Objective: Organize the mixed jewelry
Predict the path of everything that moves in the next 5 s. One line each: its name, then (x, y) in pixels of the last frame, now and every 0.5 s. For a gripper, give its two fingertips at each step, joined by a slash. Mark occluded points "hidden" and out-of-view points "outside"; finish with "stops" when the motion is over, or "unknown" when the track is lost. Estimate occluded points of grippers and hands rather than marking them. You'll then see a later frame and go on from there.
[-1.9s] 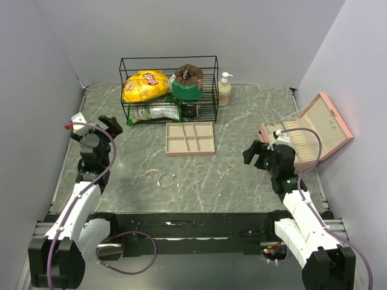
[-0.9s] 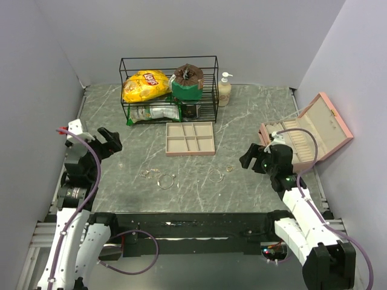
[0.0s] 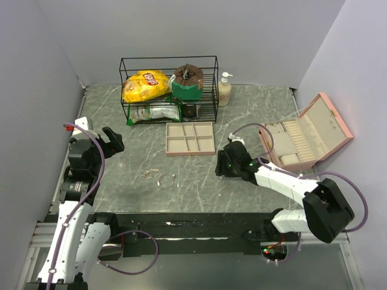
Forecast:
thin silver bracelet: (215, 176) (215, 176) (216, 175) (217, 175) hidden hidden (206, 145) stops
robot's right gripper: (216, 171)/(227, 172) (218, 175)/(228, 176) (219, 176)/(226, 177) (221, 175)/(223, 175) (214, 159)/(216, 159) (211, 144)/(213, 144) (208, 142)/(210, 142) (210, 143)/(211, 143) (204, 143)/(212, 143) (180, 167)/(189, 164) (169, 177)/(178, 173)

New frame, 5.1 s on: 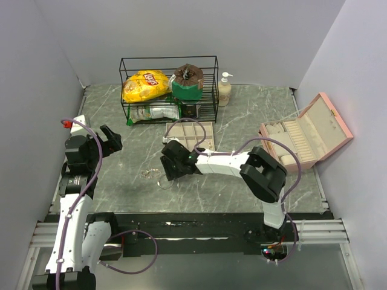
silver bangle with bead ends: (166, 181) (166, 181) (166, 181) (166, 181) (169, 181) (175, 168) (177, 156) (177, 147) (179, 145) (176, 146) (176, 146)
robot's right gripper: (168, 177)/(177, 173) (168, 178)/(177, 175) (169, 178)/(176, 175) (172, 177)/(176, 175) (175, 176)/(178, 175) (178, 166)/(182, 165) (187, 143)/(191, 142) (184, 143)/(188, 142) (183, 140)/(187, 139) (183, 142)/(187, 141) (186, 144)/(193, 143)

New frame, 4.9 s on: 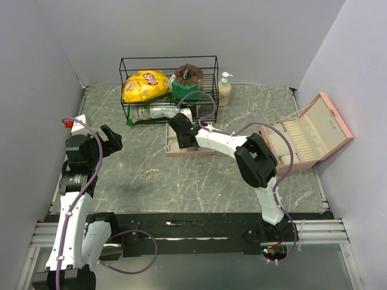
thin silver bracelet: (204, 145) (204, 145) (204, 145) (204, 145) (191, 148) (177, 150) (171, 150) stops
silver bangle with bead ends: (176, 146) (176, 146) (176, 146) (176, 146) (162, 152) (148, 152) (141, 152) stops
pink compartment tray: (190, 139) (190, 139) (190, 139) (190, 139) (177, 143) (163, 144) (156, 144) stops
robot's right gripper: (184, 144)/(190, 143) (216, 141)/(227, 141) (212, 138)/(221, 140) (213, 144)/(215, 145) (201, 147)/(202, 147) (184, 147)/(185, 148) (178, 143)/(189, 144) (251, 144)/(262, 154) (287, 155)/(293, 167) (286, 160)/(290, 169) (284, 166)/(284, 167)

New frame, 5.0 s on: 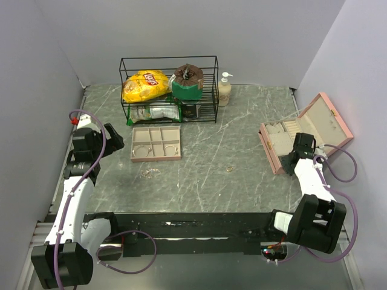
pink jewelry box with lid: (305, 135) (286, 128) (261, 122) (250, 123) (243, 126) (237, 129) (235, 132) (227, 134) (221, 134) (218, 133) (216, 132)
small gold ring: (229, 169) (229, 169) (229, 169) (229, 169) (229, 169) (229, 170) (228, 174) (228, 176) stops
robot's left gripper: (102, 146)/(121, 138) (103, 146)/(121, 138) (103, 146)/(122, 138) (104, 146)/(123, 138) (105, 146)/(124, 139) (106, 146)/(125, 139) (107, 146)/(125, 139) (107, 146)/(126, 139) stops
robot's right gripper: (284, 166)/(285, 168) (283, 166)/(283, 166) (266, 156)/(266, 156) (259, 157)/(259, 157) (254, 159)/(254, 159) (253, 164)/(253, 164) (252, 165)/(252, 165) (250, 168)/(250, 168) (242, 164)/(242, 164) (240, 161)/(241, 161) (238, 159)/(252, 160)

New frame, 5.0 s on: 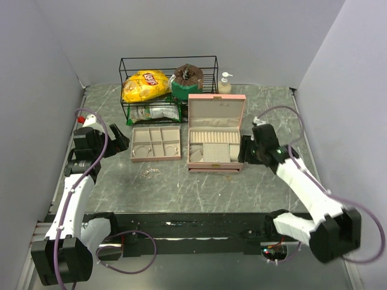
small gold ring: (228, 178) (228, 178) (228, 178) hidden hidden hidden hidden hidden hidden (203, 193) (203, 193)
robot's left gripper: (110, 146)/(128, 139) (120, 146)/(138, 142) (124, 145)/(142, 142) (124, 145)/(142, 142) (126, 145)/(144, 142) stops
robot's right gripper: (238, 158)/(252, 159) (234, 186)/(245, 190) (232, 179)/(242, 183) (228, 178)/(239, 180) (224, 177)/(235, 179) (226, 177)/(233, 178) (225, 178)/(229, 180) (217, 182)/(221, 183) (201, 191)/(207, 195) (206, 190)/(214, 189) (201, 186)/(208, 182)

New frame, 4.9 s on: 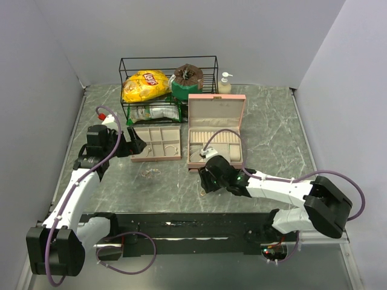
small gold ring: (203, 193) (203, 193) (203, 193) (203, 193) (202, 193) hidden hidden hidden hidden (213, 158) (212, 156)
robot's left gripper: (128, 146)/(145, 144) (128, 146)/(145, 144) (128, 146)/(145, 144) (128, 146)/(145, 144) (128, 146)/(145, 144) (128, 146)/(145, 144) (129, 146)/(146, 144) (139, 144)/(154, 142) (175, 145)/(185, 150) (198, 156)/(207, 159) (206, 155)/(212, 156)
robot's right gripper: (202, 185)/(209, 181) (202, 189)/(207, 185) (203, 191)/(206, 187) (202, 192)/(205, 189) (202, 190)/(202, 189) (202, 192)/(202, 192) (202, 192)/(202, 192) (207, 185)/(207, 185) (221, 163)/(221, 163) (216, 157)/(216, 157) (215, 155)/(215, 155)

